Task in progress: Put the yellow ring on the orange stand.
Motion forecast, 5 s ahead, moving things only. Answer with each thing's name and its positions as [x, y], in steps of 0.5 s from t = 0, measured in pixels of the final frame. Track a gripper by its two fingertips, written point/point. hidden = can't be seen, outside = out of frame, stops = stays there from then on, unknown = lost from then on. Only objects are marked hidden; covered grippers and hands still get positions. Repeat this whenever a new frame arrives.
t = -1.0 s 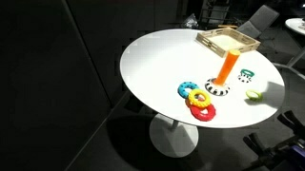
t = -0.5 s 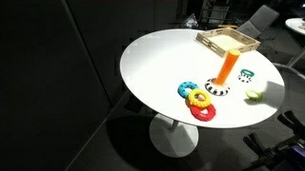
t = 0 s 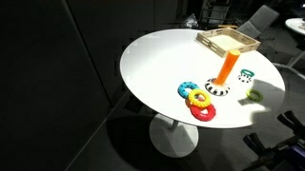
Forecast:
yellow-green ridged ring: [254, 95] [254, 95] [254, 95] [254, 95] [254, 95] [254, 95] [254, 95] [255, 96] [255, 92] [255, 80] [255, 64]
gripper: outside/[301, 51] [299, 58]/[282, 60] [296, 64]/[280, 67] [281, 75]/[266, 79] [272, 84]/[258, 88] [265, 88]/[252, 93] [257, 90]/[244, 94] [254, 90]/[244, 95] [252, 88]/[245, 91] [253, 77]/[246, 80] [254, 60]/[247, 63]

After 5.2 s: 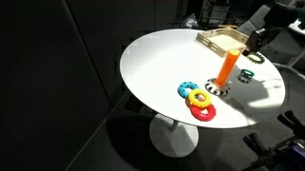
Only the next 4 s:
yellow-green ridged ring: [255, 57] [245, 47] [239, 44] [239, 48] [235, 53] [227, 68] [219, 82] stops
gripper: [252, 54]/[245, 56] [242, 43]/[234, 44] [237, 40]/[229, 40] [236, 45]/[228, 45] [233, 50]/[225, 50] [229, 52]/[221, 53] [237, 50]/[223, 51] [250, 43]/[236, 46] [259, 35]/[245, 39]

